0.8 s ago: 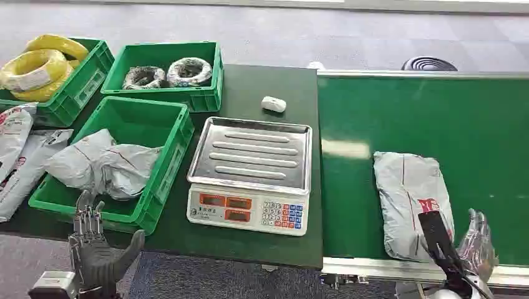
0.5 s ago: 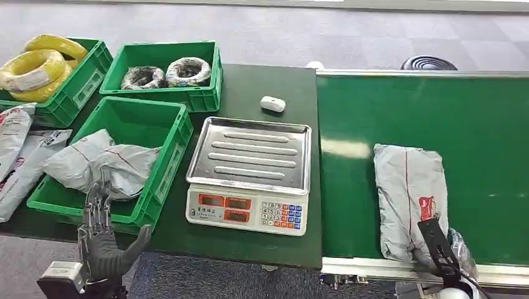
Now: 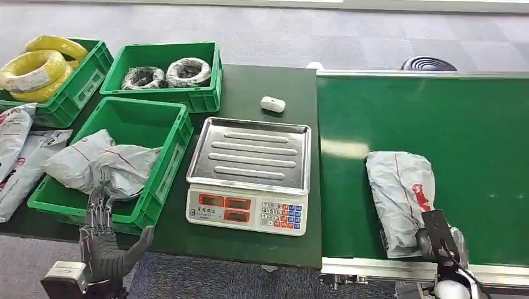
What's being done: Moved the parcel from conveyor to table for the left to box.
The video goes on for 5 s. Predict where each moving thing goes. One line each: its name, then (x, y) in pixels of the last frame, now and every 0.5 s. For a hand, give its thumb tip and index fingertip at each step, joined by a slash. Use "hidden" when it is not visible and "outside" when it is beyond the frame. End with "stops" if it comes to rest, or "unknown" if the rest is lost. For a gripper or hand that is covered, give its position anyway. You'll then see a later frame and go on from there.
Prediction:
gray plastic parcel with red print: (403, 205) (489, 103) (322, 132) (283, 143) (275, 149) (268, 155) (266, 156) (271, 157) (265, 144) (230, 104) (179, 74)
left robot hand: (150, 229)/(102, 185) (154, 224)/(106, 179) (163, 215)/(118, 169) (175, 199)/(134, 149) (189, 182)/(151, 128) (202, 165)/(168, 106) (251, 170)/(233, 115) (298, 184)/(296, 144) (301, 172)/(299, 147) (266, 112)/(248, 83) (208, 74)/(181, 36)
right robot hand: (420, 233)/(446, 227) (491, 187)/(517, 175) (358, 161)/(375, 141) (342, 154)/(370, 128) (356, 152)/(398, 119) (370, 150)/(426, 110) (401, 171)/(472, 137) (421, 188)/(501, 159) (419, 191)/(499, 160) (416, 195)/(495, 164) (417, 198)/(496, 170)

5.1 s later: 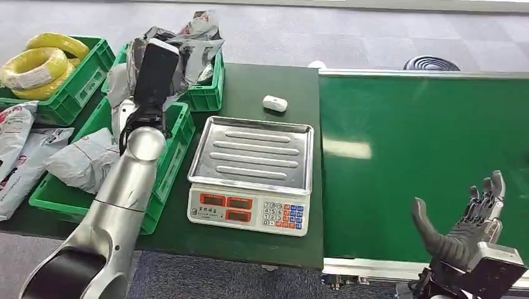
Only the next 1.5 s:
gray plastic parcel with red print: (164, 71) (118, 118) (97, 140) (93, 144)
left robot hand: (189, 73)/(164, 31) (162, 95)/(132, 70) (145, 104)/(109, 82) (135, 106)/(91, 76)
right robot hand: (417, 199)/(498, 172) (413, 196)/(491, 169) (410, 193)/(486, 167) (407, 190)/(481, 164)

